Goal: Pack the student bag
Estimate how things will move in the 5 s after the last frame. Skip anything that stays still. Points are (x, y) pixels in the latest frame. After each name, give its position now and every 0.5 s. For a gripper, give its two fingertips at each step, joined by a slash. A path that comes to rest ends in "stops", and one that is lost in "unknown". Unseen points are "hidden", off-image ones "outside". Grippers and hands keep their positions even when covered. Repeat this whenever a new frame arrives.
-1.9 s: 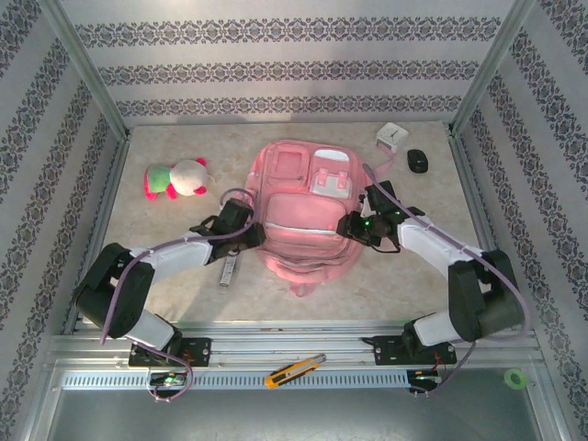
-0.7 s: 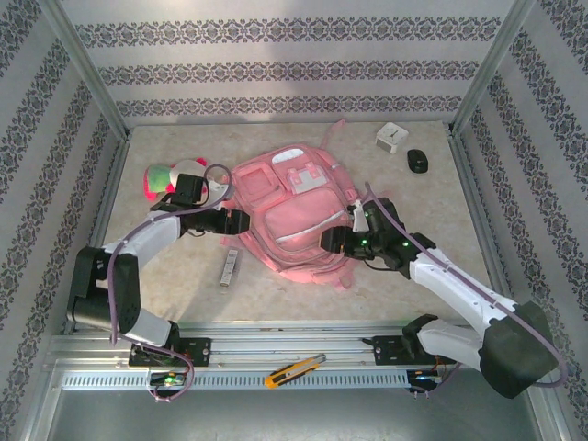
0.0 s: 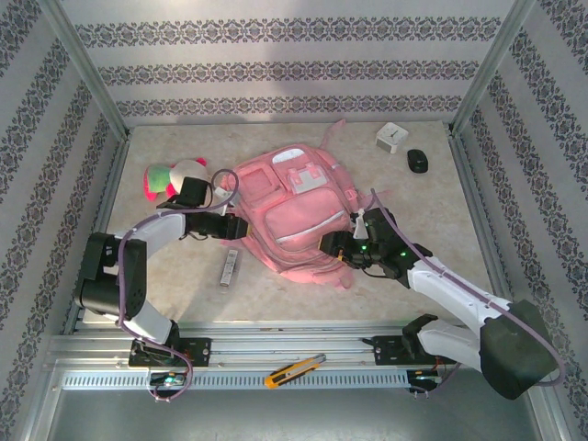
pink backpack: (294, 213) (294, 213) (294, 213) (288, 211) (281, 209) (281, 209) (281, 208) (283, 205) stops
robot's left gripper: (246, 231)/(250, 232) (243, 229)/(243, 229) (258, 248)/(258, 248) (286, 270)/(289, 274) (269, 228)/(276, 256) (286, 219)/(284, 245) (288, 236)/(288, 238) (283, 217)/(283, 218) stops
robot's right gripper: (319, 246)/(331, 253) (310, 244)/(322, 252) (310, 241)/(320, 250) (306, 231)/(315, 240) (321, 210)/(331, 217) (332, 232)/(342, 237) (325, 239)/(336, 242) (310, 248)/(322, 243) (296, 248)/(304, 242) (307, 233)/(308, 232) (318, 231)/(318, 231)

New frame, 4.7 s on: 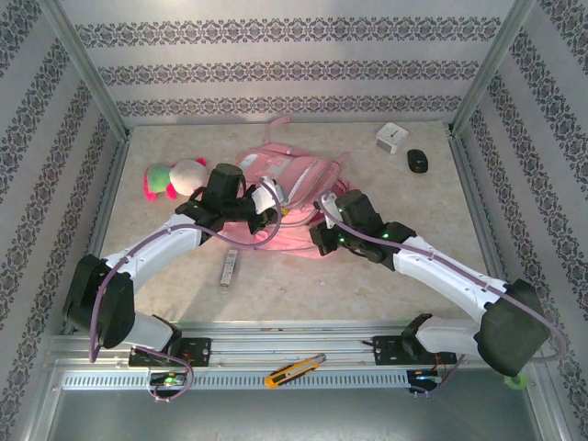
pink backpack: (280, 202) (280, 204) (280, 205) (284, 204) (291, 204) (298, 204) (304, 204) (304, 204) (304, 204) (299, 208) (297, 210)
robot's left gripper: (285, 209)/(285, 210) (283, 215)/(283, 217) (224, 202)/(241, 205) (232, 219)/(246, 215) (244, 197)/(258, 206) (291, 228)/(290, 247) (295, 233)/(294, 243) (297, 237)/(297, 237) (297, 236)/(297, 236) (278, 235)/(278, 235) (300, 233)/(301, 254)
robot's right gripper: (313, 232)/(313, 232) (316, 236)/(316, 236) (315, 249)/(315, 249) (304, 258)/(304, 258) (301, 250)/(301, 250) (303, 248)/(303, 248) (303, 249)/(303, 249) (304, 248)/(307, 247) (305, 245)/(305, 245) (328, 242)/(328, 242) (320, 246)/(320, 246)

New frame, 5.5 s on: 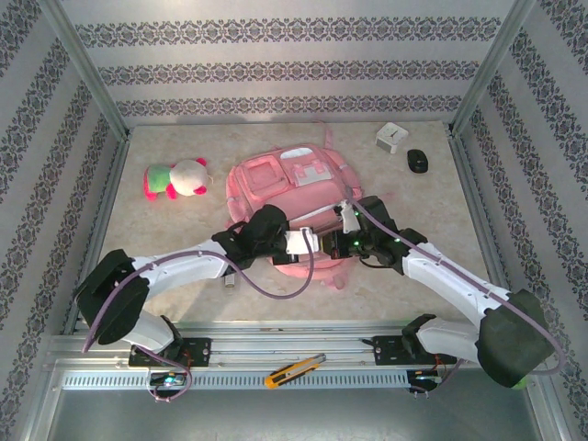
pink backpack: (296, 210) (288, 214) (288, 214) (286, 216) (285, 217) (284, 218) (283, 219) (288, 217) (288, 216) stops
robot's left gripper: (306, 240)/(306, 240) (275, 234)/(276, 248) (311, 224)/(314, 244) (309, 235)/(309, 236) (297, 242)/(297, 242) (295, 245)/(295, 245) (293, 246)/(293, 246) (289, 205)/(300, 228) (230, 224)/(251, 223) (235, 214)/(253, 210) (230, 189)/(252, 202)
robot's right gripper: (323, 244)/(323, 244) (324, 243)/(324, 243) (323, 244)/(323, 244) (327, 240)/(327, 240) (336, 223)/(336, 223) (337, 213)/(337, 213) (336, 210)/(336, 210) (357, 189)/(368, 195) (330, 234)/(341, 238) (309, 245)/(318, 249) (335, 229)/(346, 232)

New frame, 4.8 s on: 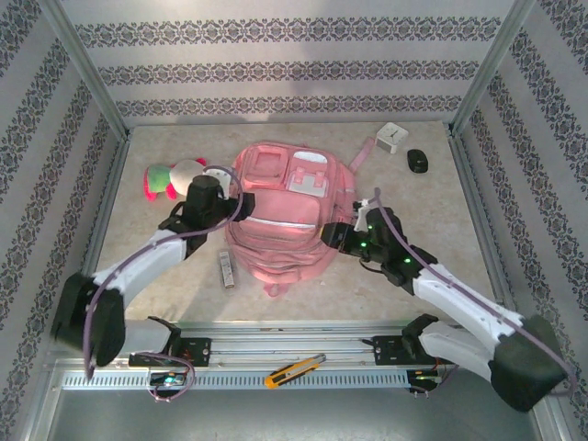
robot's left gripper: (228, 193)/(251, 196) (274, 215)/(282, 241) (291, 233)/(291, 233) (278, 232)/(278, 232) (279, 230)/(279, 230) (281, 231)/(281, 231) (279, 227)/(279, 227) (286, 223)/(286, 223) (261, 194)/(277, 210) (232, 224)/(243, 220) (252, 223)/(252, 223)
robot's right gripper: (321, 231)/(331, 234) (338, 233)/(349, 233) (336, 235)/(348, 233) (327, 230)/(335, 216) (312, 228)/(314, 213) (311, 232)/(312, 223) (312, 225)/(312, 225) (302, 233)/(302, 233) (309, 232)/(309, 232) (315, 239)/(315, 239) (305, 240)/(305, 240)

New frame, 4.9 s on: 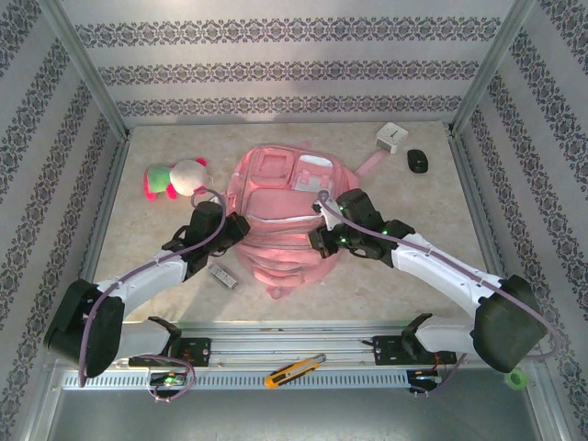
pink backpack: (290, 214) (306, 216) (306, 216) (306, 216) (306, 216) (307, 216) (307, 216) (307, 218) (308, 221) stops
robot's left gripper: (248, 224)/(248, 224) (260, 223)/(260, 223) (261, 220)/(261, 220) (263, 222)/(263, 222) (260, 222)/(265, 219) (264, 222)/(274, 220) (273, 232)/(282, 232) (265, 227)/(265, 227) (260, 226)/(260, 226) (264, 231)/(264, 231) (258, 227)/(258, 227)
robot's right gripper: (309, 239)/(309, 239) (283, 243)/(283, 243) (265, 241)/(274, 238) (294, 238)/(303, 221) (299, 233)/(299, 232) (297, 226)/(297, 226) (296, 225)/(296, 225) (302, 220)/(302, 220) (305, 226)/(307, 218) (281, 232)/(286, 213) (282, 225)/(282, 225)

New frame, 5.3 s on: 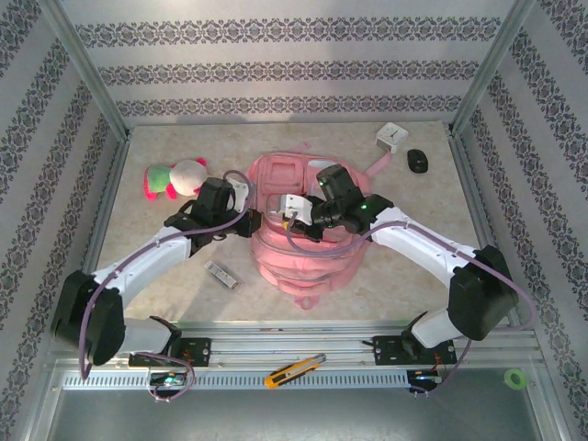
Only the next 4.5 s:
pink backpack: (309, 222) (309, 220) (310, 220) (310, 220) (304, 216) (295, 214) (289, 223) stops
robot's left gripper: (260, 218)/(260, 218) (251, 208)/(261, 209) (233, 205)/(247, 202) (241, 231)/(250, 228) (250, 238)/(254, 236) (252, 246)/(259, 244) (218, 240)/(234, 234) (198, 250)/(215, 242) (173, 263)/(187, 249) (170, 266)/(183, 251)
robot's right gripper: (285, 224)/(285, 224) (288, 230)/(290, 218) (301, 226)/(316, 221) (356, 223)/(372, 232) (334, 233)/(348, 239) (323, 217)/(338, 221) (286, 225)/(307, 218) (226, 280)/(246, 266) (216, 286)/(236, 269) (217, 285)/(237, 269)

